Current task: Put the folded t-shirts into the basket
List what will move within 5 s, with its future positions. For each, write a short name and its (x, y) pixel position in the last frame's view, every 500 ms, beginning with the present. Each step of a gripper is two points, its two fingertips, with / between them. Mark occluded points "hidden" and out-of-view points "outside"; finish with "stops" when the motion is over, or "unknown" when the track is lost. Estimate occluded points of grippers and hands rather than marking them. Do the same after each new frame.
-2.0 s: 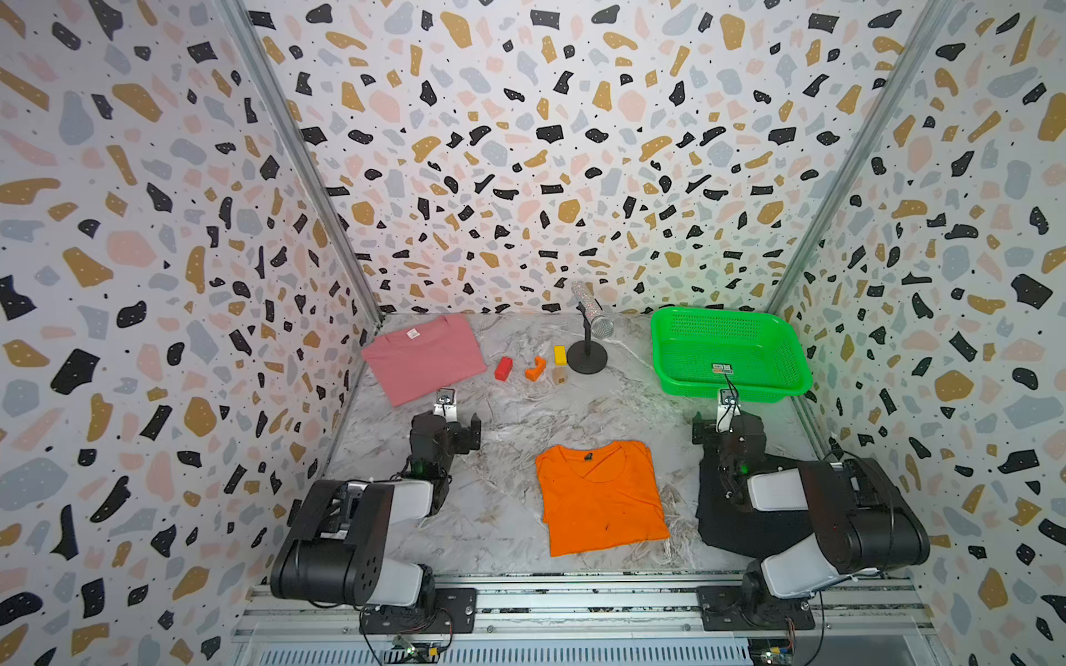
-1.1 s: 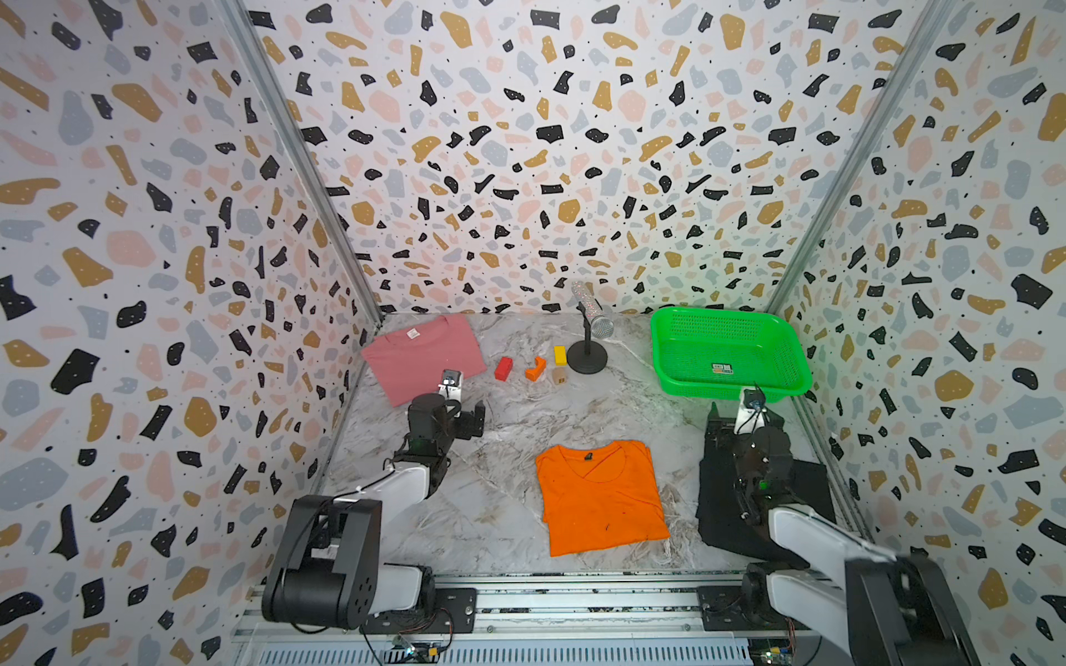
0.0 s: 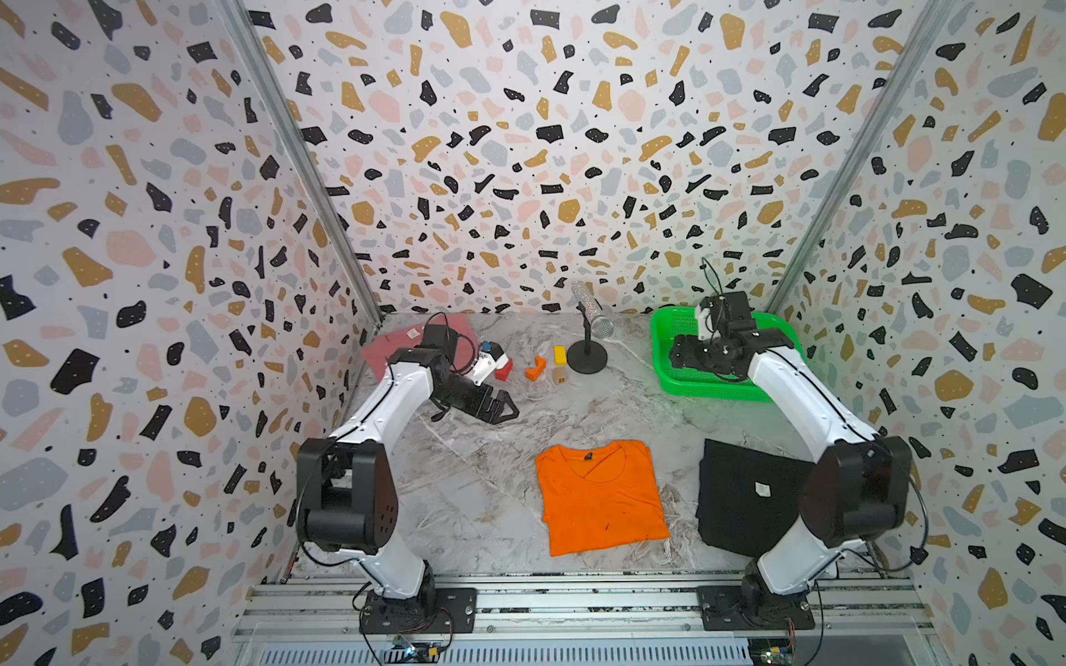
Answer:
green plastic basket: (730, 353) (730, 353) (730, 358) (696, 371) (678, 380) stops
orange folded t-shirt: (601, 496) (601, 496) (601, 496) (601, 496) (601, 496) (601, 496) (601, 496) (598, 496) (574, 491) (541, 489) (519, 491)
left gripper: (518, 410)/(505, 421) (516, 415)/(503, 425) (515, 415)/(503, 425) (515, 415)/(503, 425) (515, 415)/(503, 425) (515, 415)/(503, 425) (530, 435)/(515, 445) (521, 434)/(506, 445) (491, 420)/(480, 433) (481, 423)/(470, 436) (488, 444)/(475, 456)
right gripper: (673, 343)/(671, 363) (651, 346)/(651, 365) (650, 361)/(651, 380) (615, 375)/(615, 390) (598, 388)/(599, 400) (591, 393)/(595, 406) (620, 468)/(631, 477) (611, 503)/(625, 509) (574, 507)/(588, 509) (544, 501)/(561, 504) (546, 485)/(569, 498)

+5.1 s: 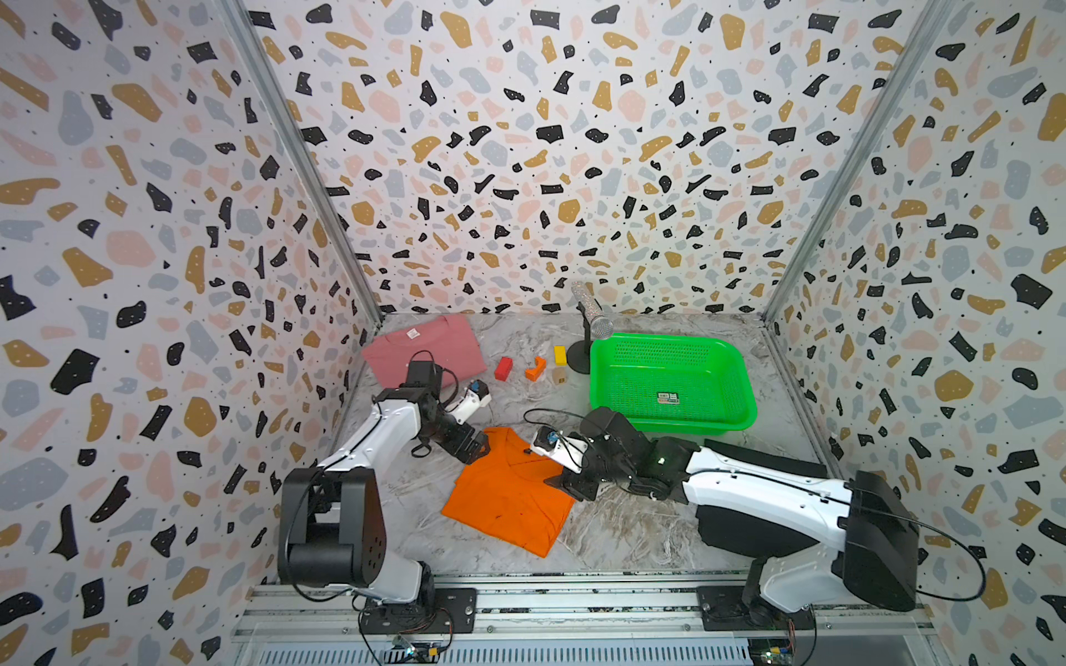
left gripper: (490, 450)/(476, 461) (501, 468)/(482, 481) (497, 475)/(478, 487) (495, 472)/(477, 484) (501, 467)/(481, 479) (511, 471)/(488, 482) (515, 480)/(490, 489) (524, 474)/(497, 481) (538, 461)/(507, 466) (553, 455)/(521, 459) (557, 453)/(524, 453)
right gripper: (546, 481)/(571, 496) (572, 473)/(586, 491) (575, 474)/(583, 488) (568, 467)/(575, 479) (565, 469)/(572, 476) (570, 470)/(578, 476) (575, 467)/(583, 474) (574, 463)/(582, 470) (573, 459)/(581, 466) stops

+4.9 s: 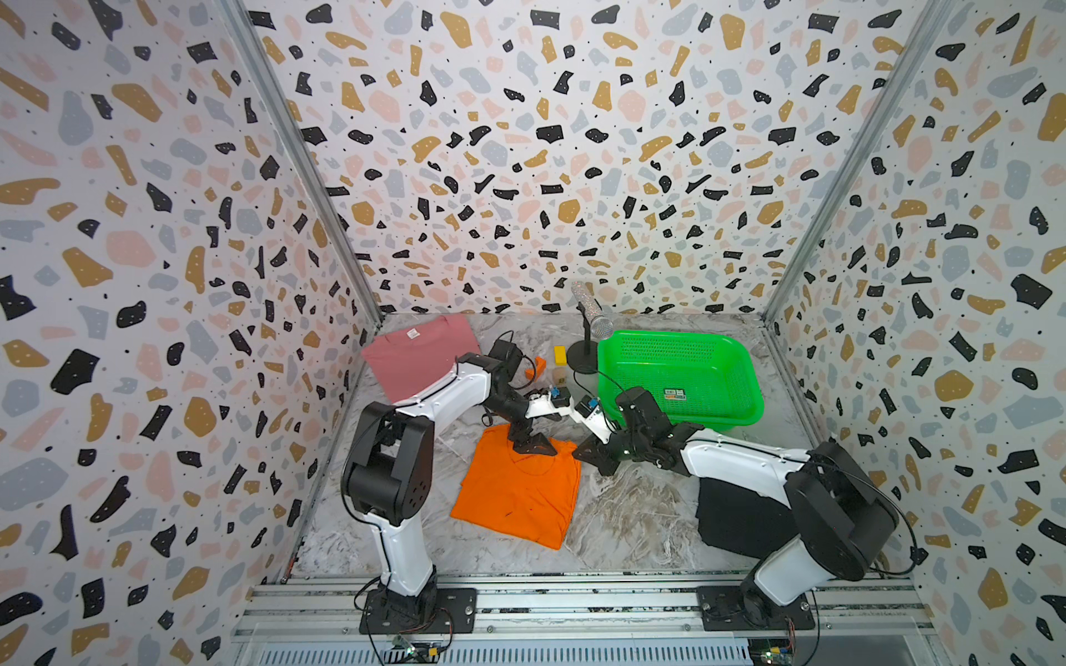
left gripper: (556, 451)/(523, 453) (558, 458)/(528, 453) (560, 451)/(524, 445) (561, 448)/(523, 441) (561, 448)/(523, 441) (552, 447)/(518, 440) (530, 446)/(507, 438) (511, 442)/(497, 435) (511, 439)/(497, 432) (514, 444)/(502, 436) (513, 447)/(504, 439)

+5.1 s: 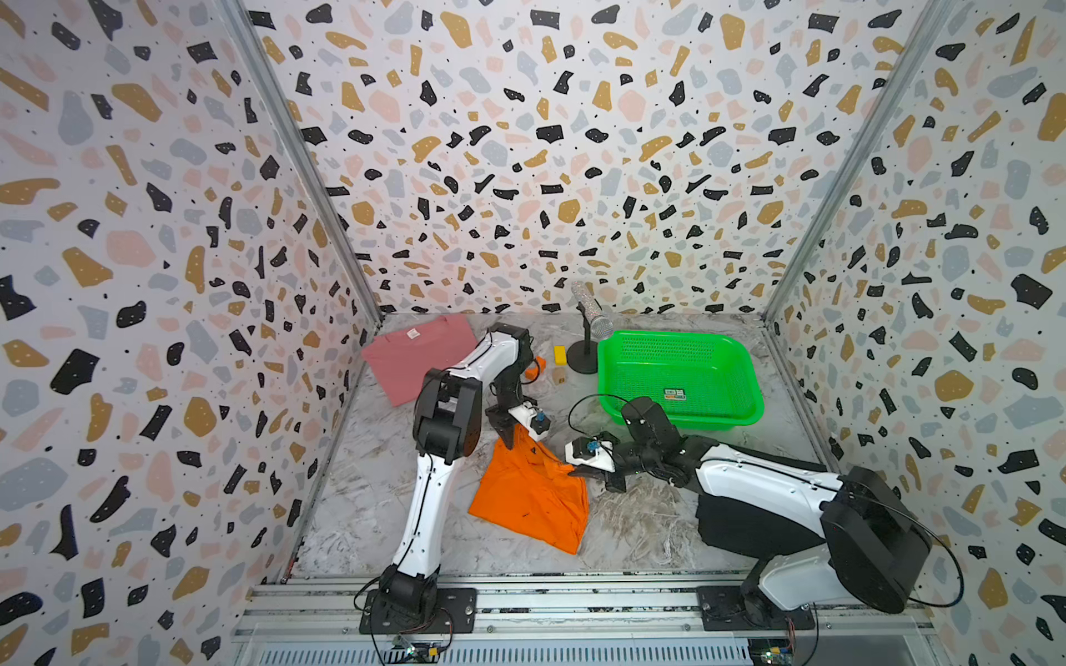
orange folded t-shirt: (533, 491) (548, 469) (573, 440) (631, 401) (661, 393) (672, 393) stops
left gripper: (513, 448)/(505, 440) (515, 429)/(504, 422) (529, 410)/(516, 403) (585, 386)/(570, 382) (618, 371)/(604, 371) (635, 372)/(618, 374) (640, 375)/(621, 377) (640, 373)/(622, 376) (640, 374)/(623, 376) (640, 383)/(623, 385) (643, 388)/(626, 392)
right gripper: (566, 473)/(585, 478) (584, 448)/(599, 455) (611, 415)/(624, 424) (670, 371)/(682, 381) (708, 359)/(717, 370) (719, 359)/(727, 371) (719, 360)/(726, 372) (715, 356)/(722, 368) (713, 352)/(720, 364) (715, 364)/(722, 375) (718, 364)/(724, 377)

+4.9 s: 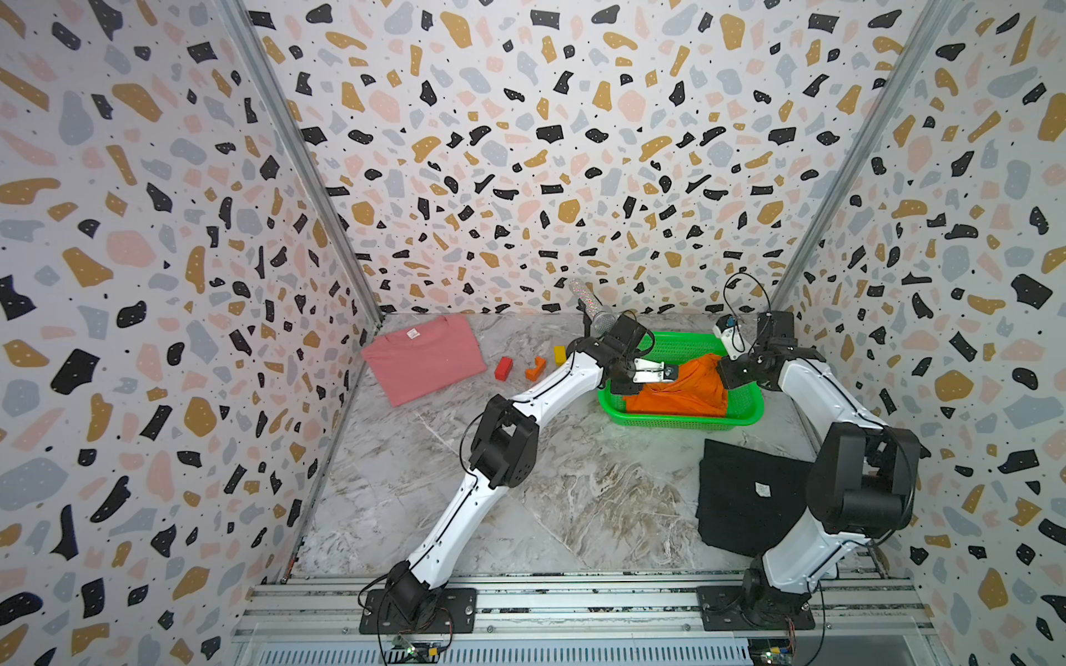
left gripper: (641, 390)/(625, 393) (648, 381)/(631, 386) (639, 364)/(620, 374) (623, 346)/(601, 365) (598, 379)/(573, 391) (579, 378)/(554, 390) (573, 380)/(550, 392) (568, 383)/(545, 395) (566, 386)/(543, 398) (550, 378)/(528, 391) (498, 355)/(490, 378)
right gripper: (716, 366)/(723, 378) (723, 353)/(726, 373) (692, 347)/(700, 363) (665, 345)/(676, 356) (658, 349)/(670, 361) (653, 351)/(665, 363) (654, 350)/(665, 360) (653, 341)/(663, 353) (646, 330)/(658, 341) (678, 328)/(683, 343) (623, 416)/(641, 430)

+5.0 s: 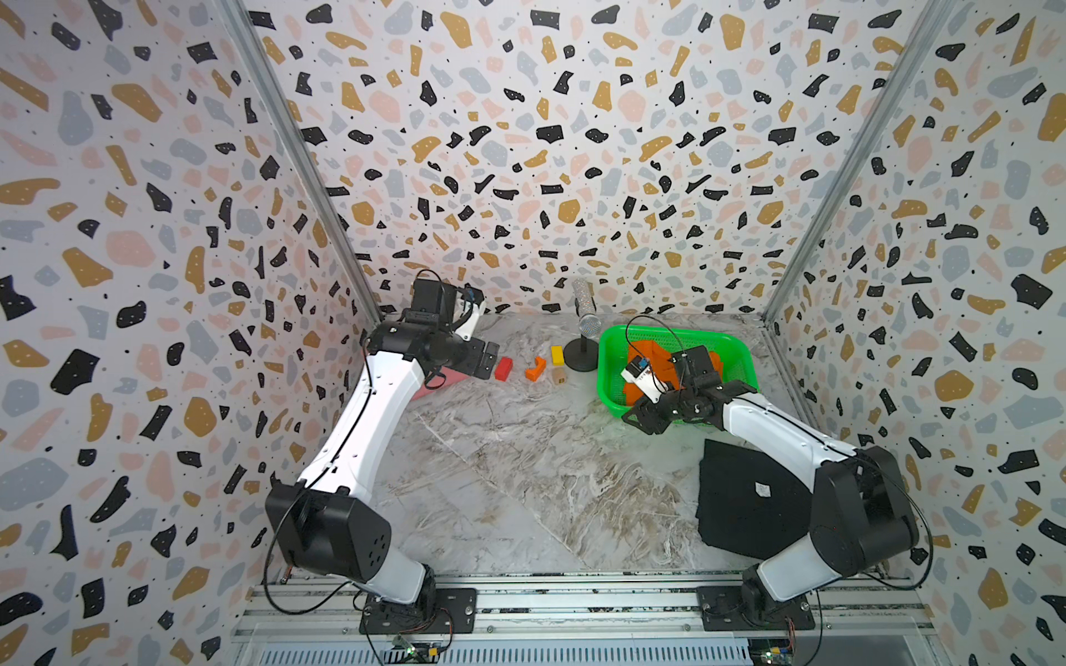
green plastic basket: (678, 375) (678, 375) (673, 381) (630, 403) (573, 412) (563, 415) (563, 415) (563, 415) (563, 415) (545, 406) (533, 400)
orange folded t-shirt: (675, 376) (675, 376) (670, 381) (625, 404) (571, 414) (562, 417) (563, 418) (563, 418) (563, 418) (549, 411) (540, 406)
left gripper: (498, 355)/(490, 378) (491, 363)/(485, 386) (483, 365)/(480, 388) (479, 369)/(476, 392) (472, 372)/(468, 395) (477, 375)/(473, 397) (489, 382)/(483, 402) (498, 391)/(490, 412) (488, 388)/(484, 410) (485, 385)/(481, 409) (510, 385)/(501, 407)
right gripper: (623, 416)/(641, 430) (618, 413)/(636, 421) (618, 421)/(638, 430) (585, 459)/(607, 464) (525, 473)/(548, 480) (557, 450)/(575, 464) (629, 413)/(635, 435) (632, 388)/(634, 409) (629, 387)/(632, 408) (611, 391)/(613, 413) (654, 384)/(651, 404)

